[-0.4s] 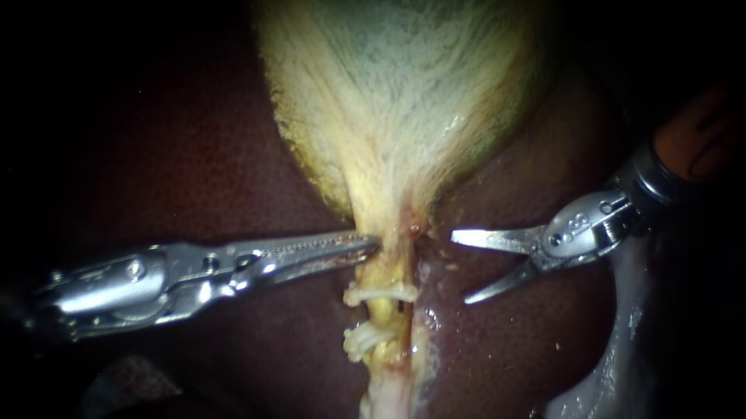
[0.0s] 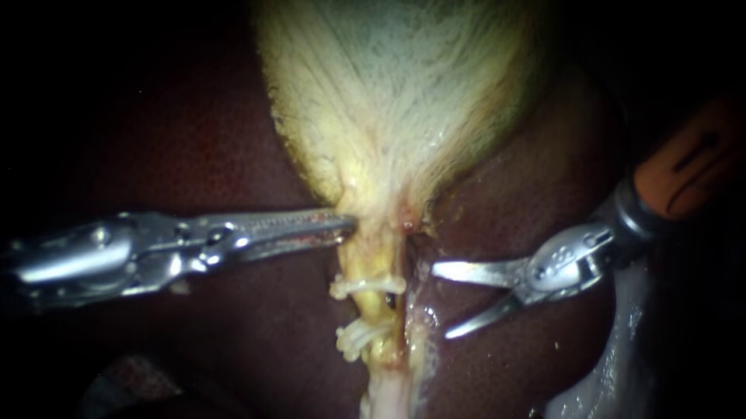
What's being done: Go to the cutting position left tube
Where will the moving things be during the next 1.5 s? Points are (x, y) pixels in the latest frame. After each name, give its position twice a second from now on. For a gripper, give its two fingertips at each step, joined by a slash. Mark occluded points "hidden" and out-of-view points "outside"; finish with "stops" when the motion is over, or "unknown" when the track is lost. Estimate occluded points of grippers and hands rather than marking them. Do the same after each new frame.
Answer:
left gripper: (353, 219)/(354, 230) (339, 213)/(340, 223) (338, 226)/(339, 236) (341, 227)/(341, 238)
right gripper: (434, 269)/(446, 336) (362, 312)/(369, 374) (380, 292)/(381, 350) (367, 303)/(349, 359)

